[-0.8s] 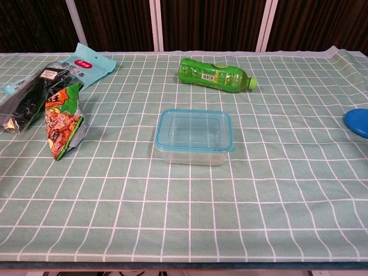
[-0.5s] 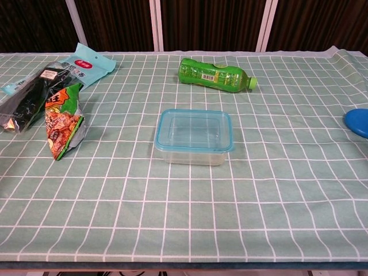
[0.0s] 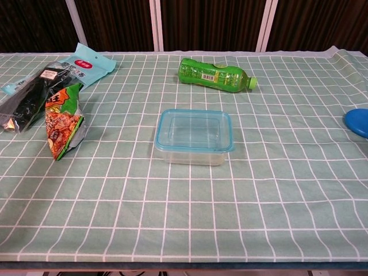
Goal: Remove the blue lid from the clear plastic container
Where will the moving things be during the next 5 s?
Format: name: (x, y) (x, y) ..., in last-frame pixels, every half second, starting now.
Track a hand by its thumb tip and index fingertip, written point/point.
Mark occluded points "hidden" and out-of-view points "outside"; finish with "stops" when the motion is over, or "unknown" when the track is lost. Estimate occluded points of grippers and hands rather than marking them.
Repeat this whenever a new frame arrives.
blue translucent lid: (194, 131) (194, 131) (194, 131) (194, 131) (201, 127) (211, 119) (218, 118) (222, 130) (229, 140) stops
clear plastic container: (194, 139) (194, 139) (194, 139) (194, 139) (201, 135) (210, 128) (217, 127) (220, 139) (228, 148) stops
left robot hand: outside (71, 118)/(89, 45) (132, 139)/(150, 75) (167, 154)/(184, 96) (191, 157)/(203, 103) (199, 150)/(220, 98) (202, 147)/(233, 98) (201, 158)/(239, 110) (208, 168)/(247, 120) stops
right robot hand: outside outside outside outside outside outside outside (299, 164)/(281, 86) (256, 181)/(241, 105) (250, 177)/(240, 102) (249, 175)/(242, 100)

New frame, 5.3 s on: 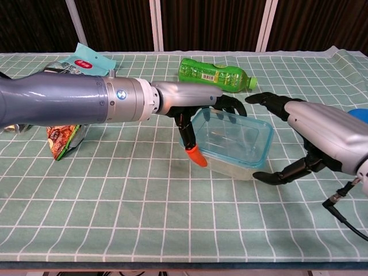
blue translucent lid: (228, 137) (226, 139) (227, 143) (225, 139) (231, 141) (235, 140) (241, 130) (238, 131) (239, 136) (257, 122) (275, 119)
clear plastic container: (226, 146) (224, 148) (225, 151) (226, 153) (231, 155) (233, 159) (233, 156) (226, 156) (209, 171) (205, 174) (205, 174)
left robot hand: (206, 166)/(246, 117) (204, 168)/(244, 119) (205, 171)/(246, 123) (204, 173)/(246, 126) (211, 174)/(249, 126) (209, 178)/(250, 126) (204, 171)/(246, 116) (193, 162)/(233, 104) (169, 138)/(208, 77) (134, 116)/(171, 49) (83, 103)/(114, 30)
right robot hand: (252, 175)/(245, 100) (252, 173)/(247, 98) (251, 174)/(251, 102) (243, 163)/(249, 89) (247, 164)/(249, 85) (257, 157)/(255, 99) (260, 142)/(266, 137) (257, 144)/(268, 143) (252, 134)/(262, 132) (268, 110)/(278, 88) (314, 96)/(325, 38)

